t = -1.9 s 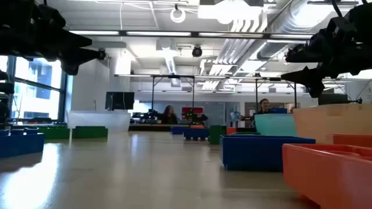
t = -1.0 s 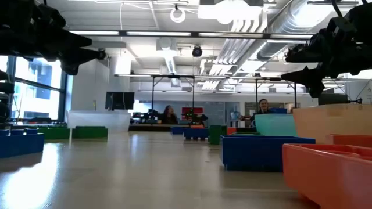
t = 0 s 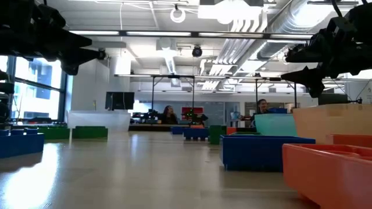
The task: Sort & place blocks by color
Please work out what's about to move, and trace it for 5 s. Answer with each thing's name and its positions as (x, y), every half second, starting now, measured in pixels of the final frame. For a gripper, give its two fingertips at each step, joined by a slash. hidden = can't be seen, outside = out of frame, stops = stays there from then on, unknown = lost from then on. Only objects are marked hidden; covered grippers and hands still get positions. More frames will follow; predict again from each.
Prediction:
robot's left gripper: (103, 55)/(98, 45) (103, 55)/(98, 45) (103, 56)/(99, 41) (104, 40)/(101, 22) (106, 4)/outside (120, 1)/outside (99, 57)/(108, 50) (93, 92)/(104, 89) (89, 115)/(100, 116) (91, 124)/(101, 127) (93, 134)/(100, 136)

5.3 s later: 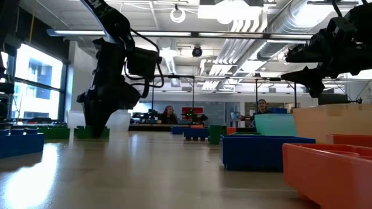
green block: (92, 132) (120, 103) (123, 77) (109, 94) (105, 111) (103, 122) (103, 128) stops
robot's left gripper: (96, 134)/(99, 135) (124, 104)/(129, 102) (121, 78)/(126, 77) (104, 93)/(109, 93) (102, 113)/(106, 113) (100, 117)/(106, 118) (101, 115)/(109, 116) (117, 90)/(126, 89) (133, 62)/(142, 56) (136, 45)/(145, 36) (135, 48)/(144, 41)
robot's right gripper: (285, 63)/(281, 78) (284, 63)/(281, 78) (285, 63)/(281, 78) (284, 63)/(281, 78) (285, 63)/(281, 78) (285, 63)/(281, 78) (285, 63)/(281, 78) (284, 63)/(281, 78) (282, 65)/(280, 79) (280, 58)/(278, 73) (272, 19)/(270, 34)

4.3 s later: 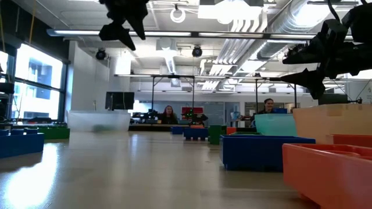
red block: (228, 131) (228, 131) (228, 131) (228, 131) (228, 131) (228, 131) (228, 131) (228, 131) (243, 117) (257, 103) (270, 91)
robot's left gripper: (135, 49)/(144, 40) (136, 46)/(144, 37) (133, 53)/(141, 49) (128, 57)/(135, 54) stops
robot's right gripper: (281, 65)/(280, 80) (279, 33)/(276, 49) (251, 36)/(253, 45) (230, 68)/(235, 73) (220, 100)/(226, 102) (216, 114)/(222, 115) (221, 127)/(227, 126) (224, 137)/(230, 136) (232, 136)/(235, 135) (239, 105)/(242, 103) (270, 95)/(275, 93)

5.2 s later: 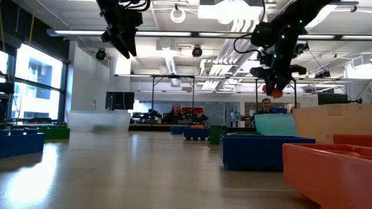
red block: (273, 92) (276, 112) (280, 131) stops
robot's left gripper: (127, 57)/(133, 55) (127, 58)/(134, 55) (127, 58)/(134, 55) (127, 58)/(134, 55) (113, 62)/(125, 58) (105, 72)/(117, 66) (89, 76)/(106, 71) (66, 75)/(89, 69) (42, 70)/(76, 60) (33, 107)/(78, 95) (25, 134)/(74, 126)
robot's right gripper: (269, 96)/(275, 95) (281, 115)/(287, 115) (280, 122)/(288, 122) (277, 117)/(288, 117) (260, 97)/(271, 97) (252, 94)/(263, 94) (257, 95)/(266, 95) (253, 93)/(261, 93) (249, 91)/(256, 91) (246, 89)/(252, 90) (246, 89)/(252, 90)

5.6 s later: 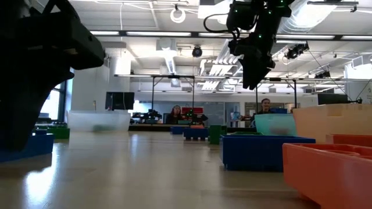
blue block: (23, 146) (17, 145) (28, 138) (99, 63) (138, 35) (148, 24) (144, 20) (145, 21) (146, 13) (145, 5) hidden
robot's left gripper: outside/(54, 143) (3, 159)/(38, 155) (34, 145)/(52, 141) (110, 75)/(121, 66) (148, 39)/(154, 30) (152, 36)/(155, 27) (145, 27)/(146, 17) (145, 31)/(144, 20) (142, 19)/(141, 7) (141, 7)/outside outside
robot's right gripper: (245, 89)/(251, 90) (243, 88)/(249, 89) (241, 87)/(247, 89) (225, 74)/(228, 81) (218, 69)/(219, 76) (198, 53)/(201, 60) (185, 30)/(184, 33) outside/(177, 6) outside outside outside

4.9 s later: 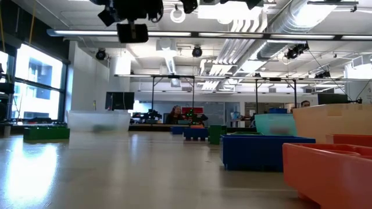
blue block: hidden hidden hidden hidden (172, 7) (191, 33) (231, 57) (291, 66) (319, 78) (354, 92) hidden
robot's left gripper: outside outside outside outside (175, 11)/outside (174, 31)/(172, 13) (170, 38)/(169, 22) (170, 42)/(169, 28) stops
robot's right gripper: outside outside outside outside outside/(172, 4) (193, 33)/(192, 36) (231, 59)/(232, 62) (289, 65)/(290, 66) (319, 79)/(320, 78) (352, 102)/(351, 101) (362, 111)/(358, 109)

